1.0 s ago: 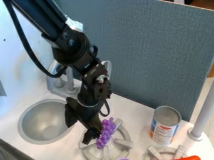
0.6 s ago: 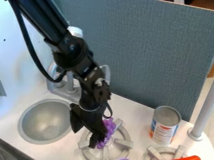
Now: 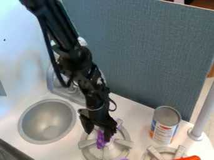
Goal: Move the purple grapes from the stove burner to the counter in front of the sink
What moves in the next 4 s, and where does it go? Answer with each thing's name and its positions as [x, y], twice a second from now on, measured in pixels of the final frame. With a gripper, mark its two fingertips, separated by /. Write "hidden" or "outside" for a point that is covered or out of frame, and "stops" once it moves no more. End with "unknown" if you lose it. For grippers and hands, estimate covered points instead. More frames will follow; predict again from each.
purple grapes: [106, 133] [105, 133] [100, 133] [88, 133] [69, 138] [58, 146] [57, 148] [59, 146] [59, 145]
black robot gripper: [89, 134]/[107, 141] [92, 135]/[111, 142] [90, 135]/[108, 142] [78, 134]/[95, 141] [59, 140]/[76, 147] [47, 148]/[64, 156] [44, 152]/[63, 159] [56, 146]/[76, 155] [82, 156]/[108, 159]

